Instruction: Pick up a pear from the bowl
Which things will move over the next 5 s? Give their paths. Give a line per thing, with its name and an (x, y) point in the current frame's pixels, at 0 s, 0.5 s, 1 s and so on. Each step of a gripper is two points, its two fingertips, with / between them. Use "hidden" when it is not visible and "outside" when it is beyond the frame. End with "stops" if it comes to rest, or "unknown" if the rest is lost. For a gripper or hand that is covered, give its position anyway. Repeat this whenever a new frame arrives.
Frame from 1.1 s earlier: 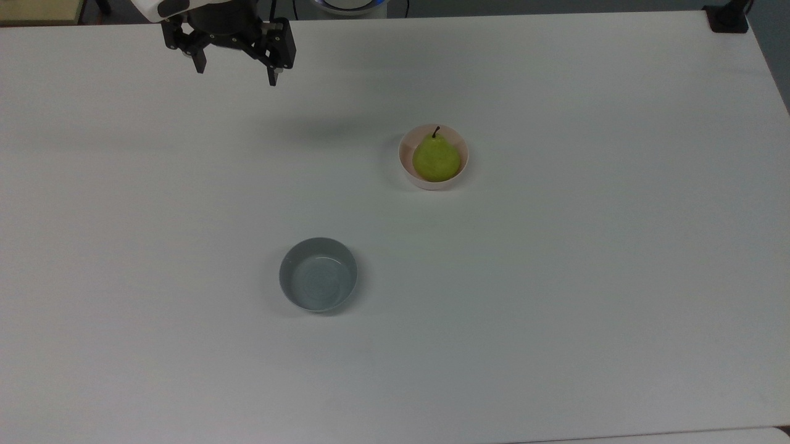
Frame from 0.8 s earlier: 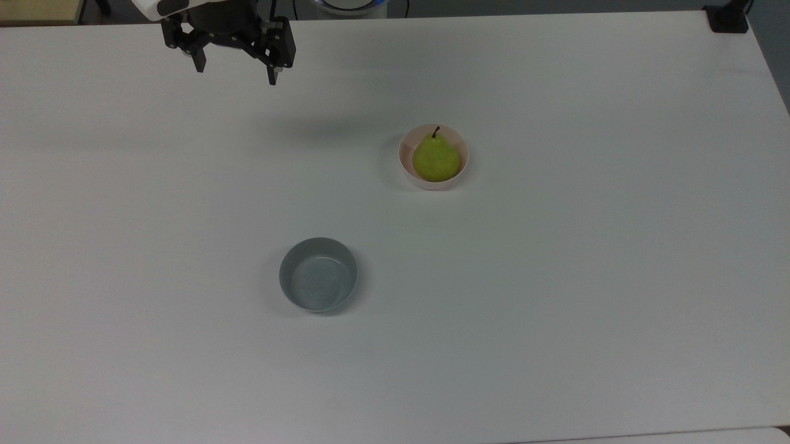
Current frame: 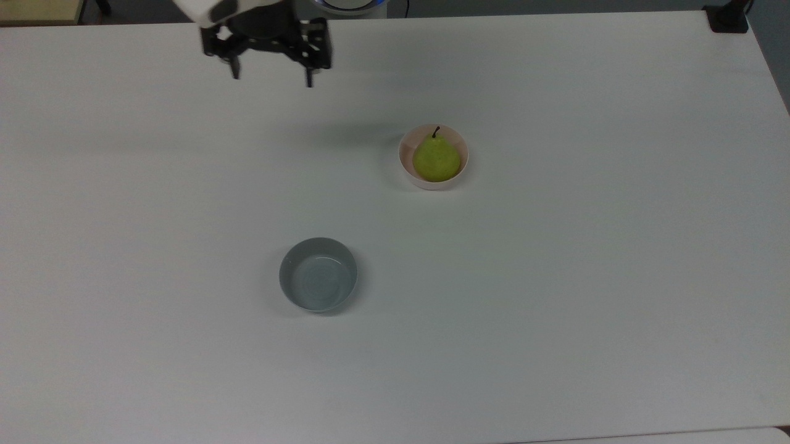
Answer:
green pear: (436, 158) (436, 158) (436, 158) (436, 158) (436, 158) (437, 158) (432, 159) (429, 157) (433, 142) (416, 128) (339, 126)
gripper: (243, 78)/(308, 85) (376, 81)/(438, 74) (406, 98)/(461, 84) (409, 124)/(459, 108) (418, 154)/(463, 137) (420, 163)/(462, 147) (412, 166)/(448, 152) (410, 167)/(443, 154) (414, 156)/(448, 143) (399, 125)/(437, 113) (309, 124)/(353, 118)

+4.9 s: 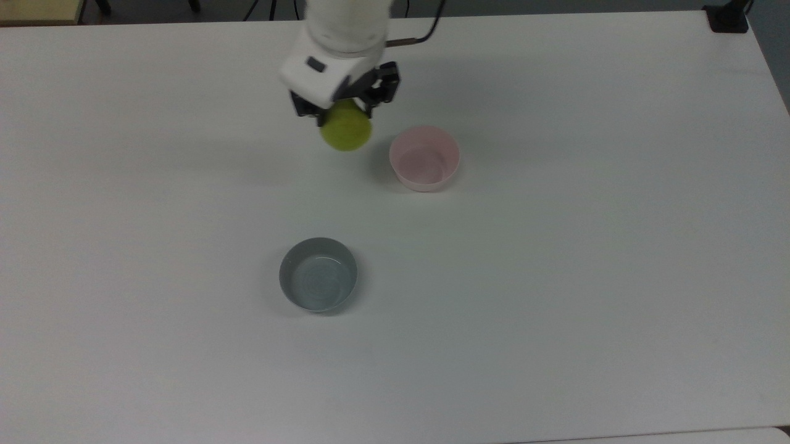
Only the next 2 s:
green pear: (346, 125) (295, 133) (298, 178) (300, 185) (298, 185)
gripper: (321, 124)/(365, 118) (273, 132)/(317, 128) (276, 177)/(316, 173) (277, 184)/(314, 178) (267, 183)/(320, 175)

